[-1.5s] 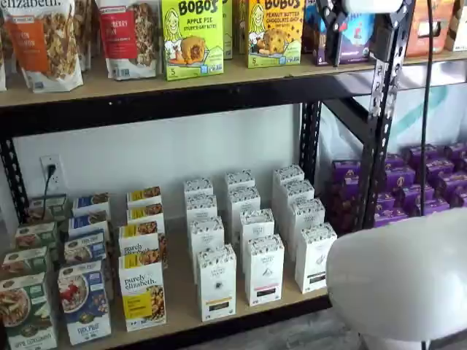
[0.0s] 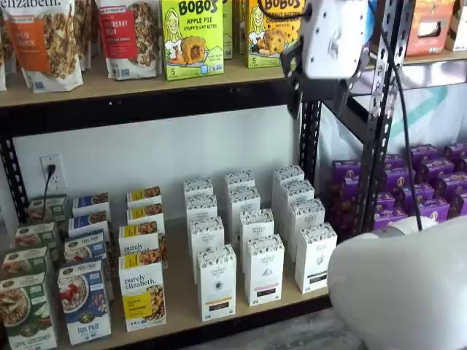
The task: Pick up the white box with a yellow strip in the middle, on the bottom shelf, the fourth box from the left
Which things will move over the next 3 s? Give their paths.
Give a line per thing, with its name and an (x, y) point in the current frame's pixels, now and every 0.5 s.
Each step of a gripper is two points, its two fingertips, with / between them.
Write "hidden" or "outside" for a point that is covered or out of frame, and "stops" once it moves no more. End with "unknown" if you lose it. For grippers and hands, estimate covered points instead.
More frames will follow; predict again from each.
gripper: (295, 111)/(336, 110) (274, 149)/(313, 147) (248, 185)/(286, 179) (225, 198)/(262, 193) (223, 207)/(257, 200) (216, 220)/(248, 213) (209, 239)/(240, 232)

